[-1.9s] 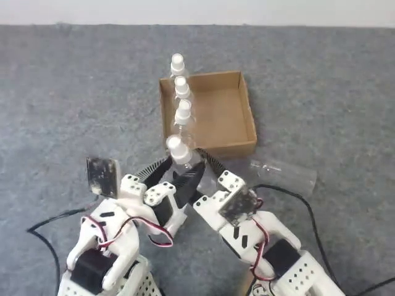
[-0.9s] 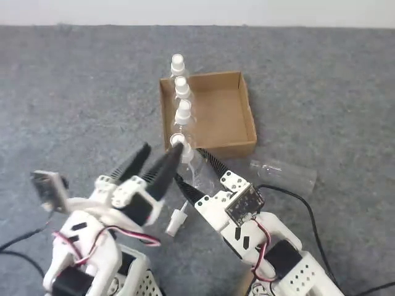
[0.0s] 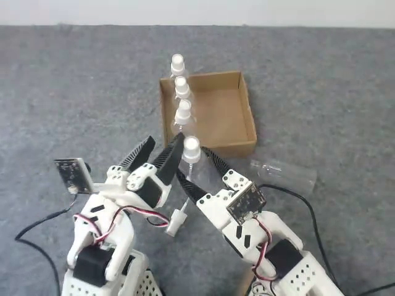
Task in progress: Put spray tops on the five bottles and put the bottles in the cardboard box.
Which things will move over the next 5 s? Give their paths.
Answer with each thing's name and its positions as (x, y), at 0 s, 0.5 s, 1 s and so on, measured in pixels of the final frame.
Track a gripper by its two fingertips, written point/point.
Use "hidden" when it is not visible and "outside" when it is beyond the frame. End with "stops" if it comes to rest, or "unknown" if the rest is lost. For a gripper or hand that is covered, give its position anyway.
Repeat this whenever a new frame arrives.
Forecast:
clear bottle with white spray top: (197, 167) (196, 170) (195, 168) (202, 159) (225, 141) (234, 115) (227, 92) (220, 74) (225, 72) (225, 80) (229, 79)
left gripper: (151, 136)/(182, 133) (155, 138)/(187, 136) (136, 136)/(162, 132) (106, 139)/(116, 135) (93, 145)/(96, 143) stops
right gripper: (176, 168)/(202, 147) (176, 172)/(202, 148) (177, 171)/(202, 147) (185, 162)/(214, 142) (205, 142)/(239, 127) (213, 112)/(248, 97) (210, 92)/(241, 79) (207, 76)/(236, 67) (211, 73)/(240, 66) (211, 79)/(240, 73) (215, 77)/(245, 73)

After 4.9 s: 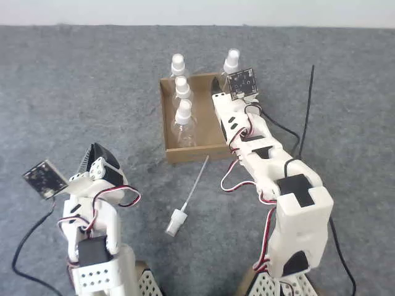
clear bottle without top: hidden hidden (285, 175) (285, 175) (285, 175) (285, 175) hidden hidden hidden (292, 181) (300, 184)
right gripper: (215, 77)/(245, 73) (215, 77)/(246, 73) (217, 83)/(258, 75) (224, 97)/(266, 86) (234, 120)/(275, 108) (246, 155)/(278, 134) (255, 169)/(285, 147) (265, 182)/(293, 160) (273, 191)/(300, 168) (281, 193)/(308, 170) (295, 196)/(324, 176)

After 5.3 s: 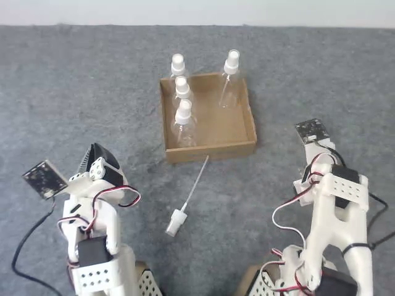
clear bottle without top: hidden hidden hidden hidden hidden hidden (287, 192) (279, 199) hidden hidden hidden
right gripper: (302, 199)/(335, 181) (304, 205)/(336, 191) (299, 208)/(331, 192) (295, 211)/(325, 194) (291, 216)/(318, 197) (283, 216)/(306, 198) (268, 207)/(293, 189) (256, 212)/(280, 192) (258, 227)/(278, 205) (259, 231)/(275, 208) (259, 233)/(274, 209)

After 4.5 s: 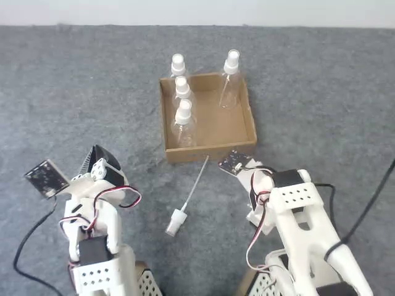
clear bottle without top: hidden hidden (278, 217) (282, 207) (263, 199) (247, 184) (240, 170) (253, 162) (266, 159) (272, 160) (275, 160)
left gripper: (93, 146)/(96, 144) (93, 146)/(96, 144) (93, 146)/(96, 144) (93, 146)/(96, 144) (93, 146)/(96, 144) (93, 146)/(96, 144) (93, 146)/(96, 144) (94, 151)/(98, 149) (99, 158)/(104, 157) (123, 171)/(131, 174) (146, 187)/(158, 194)
right gripper: (259, 231)/(275, 208) (259, 233)/(274, 209) (260, 236)/(273, 210) (258, 221)/(277, 197) (235, 195)/(261, 179) (222, 181)/(250, 165) (219, 168)/(247, 155) (233, 159)/(263, 150) (249, 155)/(279, 149) (255, 154)/(285, 150) (259, 154)/(289, 150)

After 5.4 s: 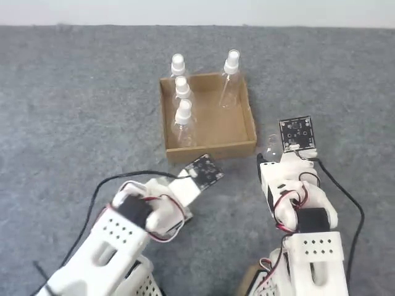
white spray top with tube: hidden hidden hidden hidden hidden hidden (128, 123) (129, 140) (130, 152) stops
left gripper: (165, 205)/(179, 215) (171, 214)/(187, 224) (171, 215)/(185, 223) (176, 207)/(184, 213) (175, 188)/(182, 194) (148, 155)/(156, 156) (127, 134)/(136, 132) (110, 147)/(123, 140) (98, 153)/(115, 143) (97, 144)/(118, 137) (99, 140)/(123, 135)

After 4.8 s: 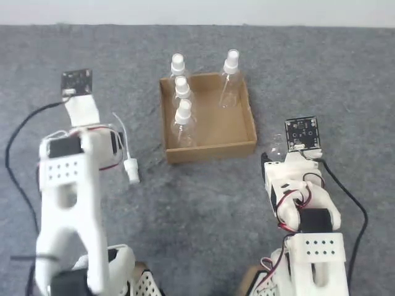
white spray top with tube: (128, 154) (128, 154) (126, 158) (112, 174) (99, 191) (99, 191) (98, 190) (98, 190) (98, 190) (98, 190) (103, 188)
left gripper: (96, 138)/(120, 133) (105, 142)/(128, 140) (110, 150)/(131, 150) (98, 172)/(119, 169) (86, 194)/(106, 189) (80, 191)/(111, 184) (65, 179)/(97, 182) (58, 178)/(81, 190) (60, 174)/(75, 192) (71, 189)/(81, 210) (93, 193)/(97, 212)

